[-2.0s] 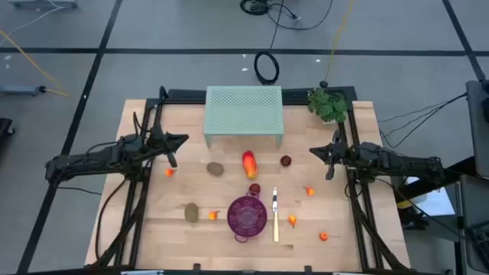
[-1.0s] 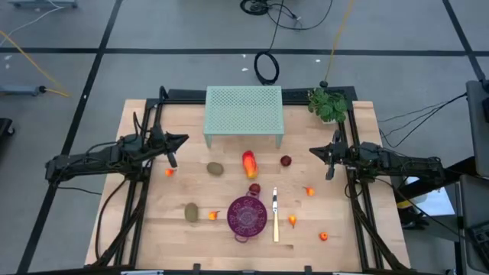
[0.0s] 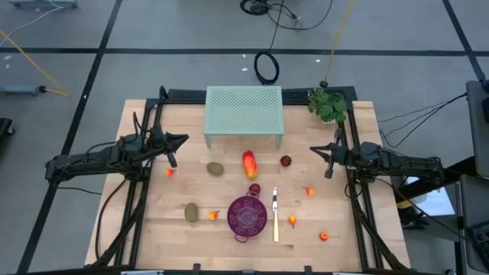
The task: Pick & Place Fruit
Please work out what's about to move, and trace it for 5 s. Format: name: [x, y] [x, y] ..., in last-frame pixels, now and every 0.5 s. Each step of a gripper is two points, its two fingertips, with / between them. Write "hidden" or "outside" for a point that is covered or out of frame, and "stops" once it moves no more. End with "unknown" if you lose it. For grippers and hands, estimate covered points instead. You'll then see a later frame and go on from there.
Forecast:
robot's left gripper: [189, 136]/[189, 136] [189, 135]/[189, 136] [188, 135]/[189, 136] [188, 134]/[189, 135] [188, 134]/[189, 135] [189, 137]/[190, 138] [193, 139]/[194, 140] [212, 152]/[212, 152] [223, 180]/[223, 180] [226, 195]/[226, 195] [229, 198]/[229, 198]
robot's right gripper: [310, 148]/[310, 148] [310, 148]/[310, 148] [310, 148]/[310, 148] [310, 147]/[310, 147] [309, 150]/[309, 150] [304, 158]/[304, 158] stops

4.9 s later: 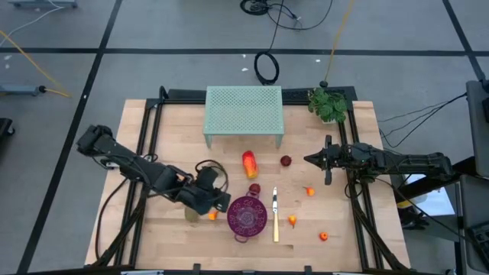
robot's left gripper: [227, 198]/[227, 198] [232, 207]/[232, 207] [229, 212]/[229, 212] [228, 213]/[228, 213] [225, 213]/[231, 214] [224, 213]/[234, 215] [225, 216]/[235, 218] [226, 217]/[236, 219] [228, 218]/[233, 219] [230, 217]/[231, 217] [228, 211]/[228, 211]

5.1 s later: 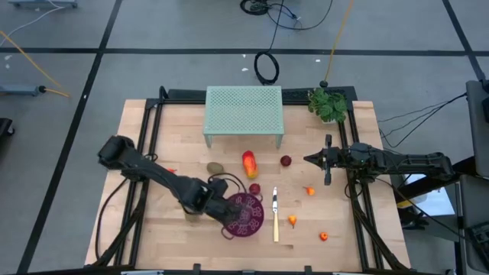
purple colander: [243, 215] [249, 195] [254, 176] [253, 137] [245, 115] [234, 95] [232, 92] [236, 97] [233, 95] [233, 98] [233, 100]
robot's left gripper: [227, 208]/[227, 208] [225, 198]/[225, 198] [239, 168]/[239, 168] [240, 128]/[240, 128] [227, 100]/[227, 100] [218, 89]/[218, 89] [217, 89]/[217, 89] [222, 94]/[222, 94] [219, 90]/[219, 90] [217, 94]/[217, 94] [218, 96]/[218, 96]

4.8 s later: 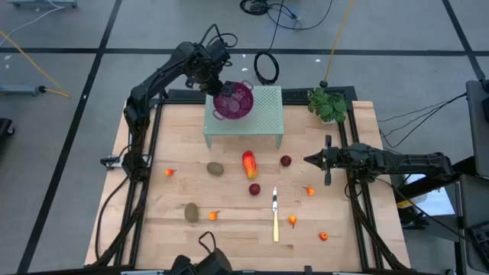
robot's left gripper: [218, 96]/[218, 96] [218, 96]/[218, 96] [219, 96]/[219, 96] [220, 101]/[220, 101] [218, 103]/[218, 103] [217, 102]/[217, 102] [217, 103]/[217, 103] [214, 100]/[218, 102] [211, 100]/[218, 102] [204, 92]/[210, 95] [197, 88]/[204, 91]

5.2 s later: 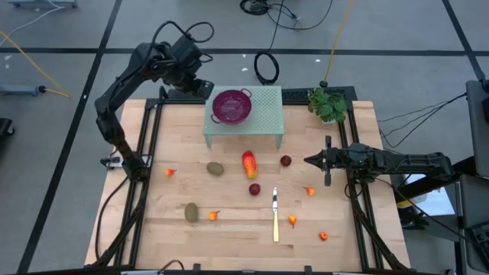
robot's left gripper: [198, 91]/[205, 93] [207, 109]/[214, 113] [212, 128]/[219, 133] [211, 151]/[219, 155] [202, 181]/[211, 184] [191, 200]/[201, 201] [188, 211]/[198, 211] [185, 210]/[194, 210] [180, 211]/[193, 211] [175, 211]/[194, 210] [174, 211]/[195, 210]

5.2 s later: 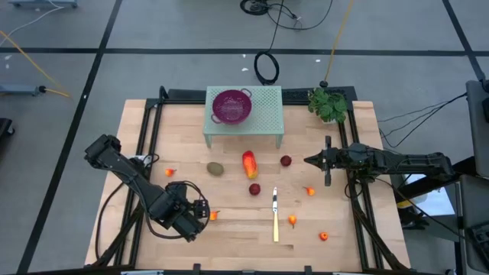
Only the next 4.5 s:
robot's left gripper: [174, 211]/[195, 210] [177, 213]/[197, 212] [177, 215]/[198, 213] [181, 213]/[201, 214] [178, 212]/[198, 213] [181, 216]/[200, 216] [182, 214]/[197, 215] [183, 214]/[194, 214] [195, 201]/[204, 205] [212, 193]/[220, 197]

